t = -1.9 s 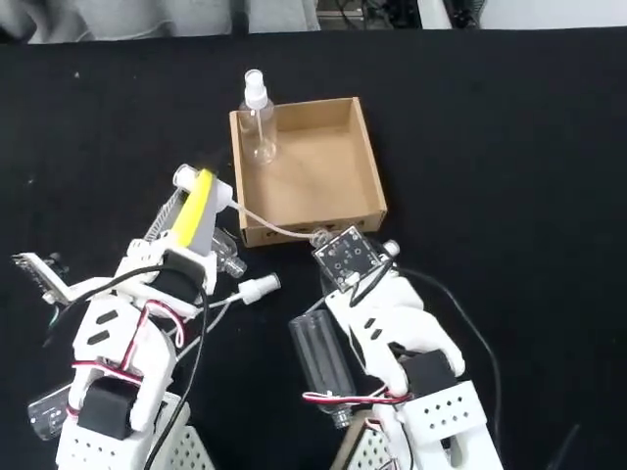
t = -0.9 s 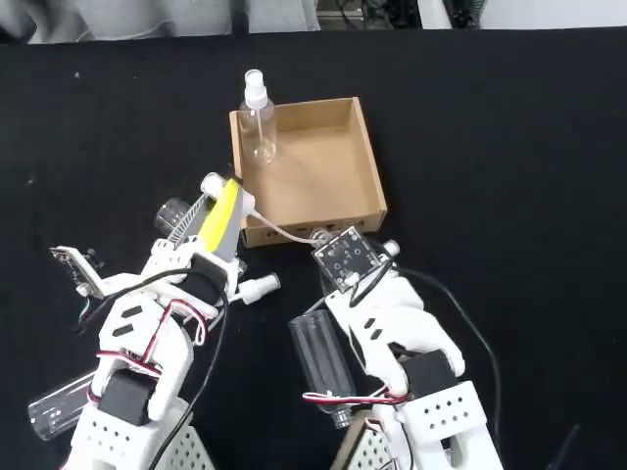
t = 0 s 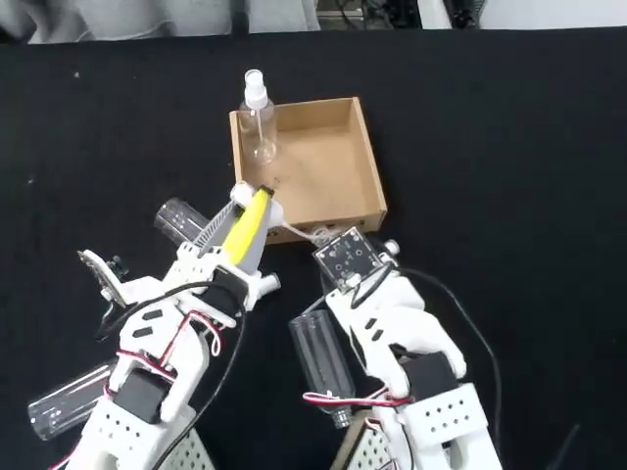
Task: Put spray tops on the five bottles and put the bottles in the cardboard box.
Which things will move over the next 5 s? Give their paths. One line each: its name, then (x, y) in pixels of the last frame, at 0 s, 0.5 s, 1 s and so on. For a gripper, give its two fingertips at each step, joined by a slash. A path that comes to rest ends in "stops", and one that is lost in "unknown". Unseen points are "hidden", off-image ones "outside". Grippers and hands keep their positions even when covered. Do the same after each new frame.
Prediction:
white spray top: (274, 215) (274, 215) (274, 216) (277, 220) (281, 224) (288, 230) (292, 237) (308, 223) (323, 210) (319, 211) (311, 214)
clear plastic bottle: (345, 258) (340, 252) (326, 258) (325, 258) (325, 257) (326, 257) (327, 258) (333, 249) (339, 241) (337, 242) (334, 244)
left gripper: (247, 194)/(267, 187) (247, 194)/(267, 187) (247, 194)/(267, 187) (250, 196)/(271, 191) (254, 199)/(277, 196) (262, 204)/(288, 201) (265, 202)/(299, 203) (245, 194)/(279, 192) (226, 187)/(260, 181) (242, 194)/(276, 192) (249, 199)/(284, 199)
right gripper: (319, 261)/(359, 232) (313, 256)/(355, 227) (297, 261)/(339, 232) (294, 261)/(337, 232) (294, 260)/(337, 231) (294, 259)/(338, 231) (294, 258)/(340, 232) (302, 247)/(349, 225) (311, 236)/(359, 217) (307, 238)/(355, 218) (301, 242)/(349, 218)

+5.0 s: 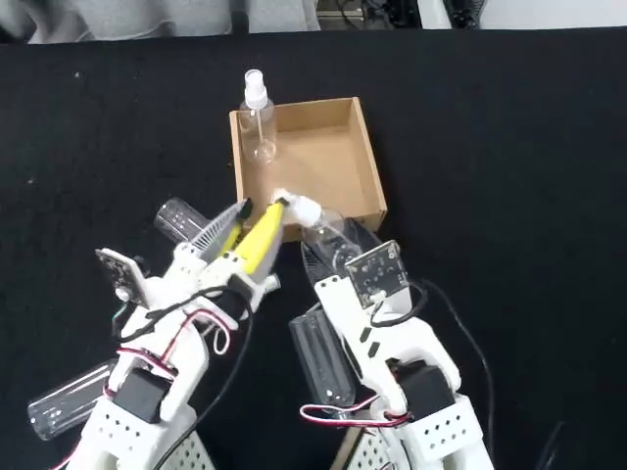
white spray top: (311, 214) (315, 211) (299, 235) (307, 242) (313, 241) (326, 233) (348, 221) (373, 218) (388, 217) (389, 218) (392, 211)
clear plastic bottle: (334, 244) (331, 243) (313, 263) (315, 265) (318, 261) (329, 254) (349, 245) (371, 241) (384, 238) (385, 239) (389, 227)
left gripper: (249, 199)/(284, 199) (226, 190)/(261, 186) (248, 200)/(282, 200) (267, 211)/(302, 215) (274, 215)/(308, 221) (267, 216)/(301, 220) (260, 215)/(293, 217) (236, 211)/(269, 210) (180, 208)/(212, 199) (148, 214)/(178, 200) (147, 216)/(173, 202)
right gripper: (301, 242)/(349, 218) (302, 238)/(351, 219) (282, 260)/(329, 237) (284, 263)/(331, 239) (289, 260)/(335, 236) (301, 251)/(350, 231) (322, 241)/(373, 224) (344, 235)/(397, 221) (357, 233)/(411, 222) (358, 234)/(411, 222) (361, 223)/(417, 211)

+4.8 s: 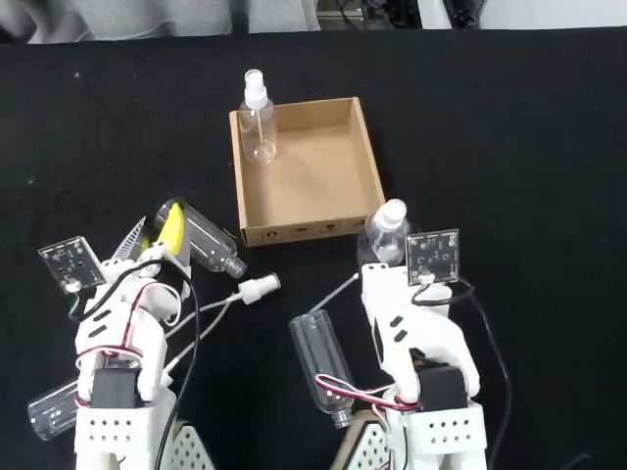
white spray top: (389, 218) (398, 201) (394, 179) (366, 156) (327, 142) (289, 133) (266, 125) (257, 121) (253, 128) (252, 136) (255, 134)
clear plastic bottle: (385, 239) (396, 209) (393, 182) (365, 165) (331, 159) (296, 154) (274, 151) (264, 151) (260, 157) (259, 164) (260, 165)
left gripper: (147, 215)/(177, 201) (147, 216)/(167, 205) (147, 216)/(161, 208) stops
right gripper: (358, 234)/(411, 222) (367, 207)/(425, 194) (363, 183)/(422, 167) (334, 168)/(391, 147) (302, 161)/(354, 139) (270, 154)/(318, 133) (248, 149)/(295, 131) (239, 148)/(285, 133) (236, 153)/(280, 139) (236, 160)/(277, 146) (237, 162)/(280, 147)

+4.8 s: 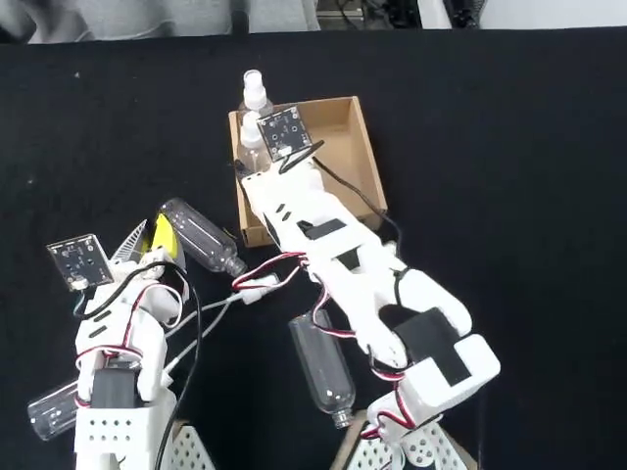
white spray top: (252, 136) (259, 131) (264, 129) stops
left gripper: (148, 218)/(162, 211) (148, 218)/(162, 211) (148, 218)/(162, 211) (148, 218)/(162, 211) (148, 218)/(162, 211) (141, 218)/(154, 211) (122, 219)/(136, 210) stops
right gripper: (235, 160)/(277, 146) (239, 165)/(284, 148) (241, 167)/(289, 148) (244, 174)/(292, 153) (250, 177)/(299, 156) (256, 174)/(309, 154) (269, 188)/(324, 168) (288, 226)/(341, 203) (295, 272)/(347, 242) (298, 317)/(348, 283) (297, 351)/(345, 320)

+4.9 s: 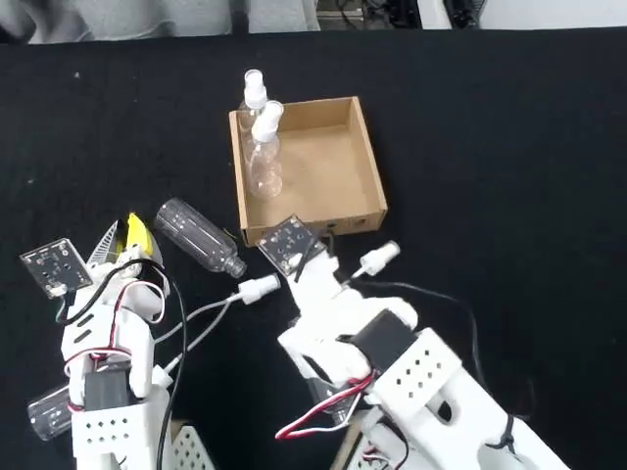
clear plastic bottle: (323, 365) (324, 366) (325, 367) (326, 367) (328, 364) (329, 360) (328, 354) (314, 335) (301, 316) (293, 305) (293, 305)
left gripper: (119, 219)/(132, 210) (124, 231)/(138, 222) (130, 243)/(143, 234) (135, 255)/(149, 246) (140, 270)/(154, 262) (145, 285)/(159, 279) (149, 297)/(164, 292) stops
right gripper: (297, 351)/(345, 318) (298, 353)/(345, 325) (300, 356)/(345, 331) (302, 359)/(345, 338) (303, 350)/(344, 331) (304, 341)/(344, 325) (309, 331)/(348, 317) (329, 319)/(369, 308) (350, 307)/(391, 299) (347, 304)/(387, 294) (307, 313)/(347, 296)

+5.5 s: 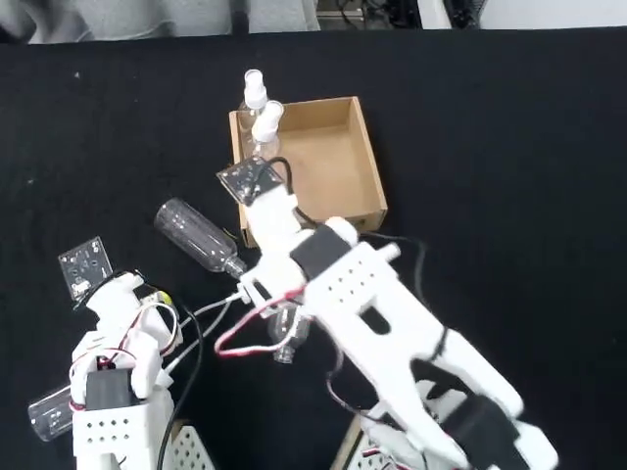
clear plastic bottle: (293, 305) (293, 305) (301, 308) (311, 330) (315, 339) stops
white spray top: (363, 270) (363, 270) hidden (377, 294) stops
right gripper: (262, 288)/(301, 266) (269, 281)/(303, 262) (306, 282)/(339, 268) (322, 299)/(354, 286) (328, 302)/(362, 286) (318, 317)/(349, 292) (307, 342)/(329, 307) (302, 361)/(314, 319) (305, 362)/(306, 319) (307, 362)/(301, 319) (311, 364)/(303, 320)

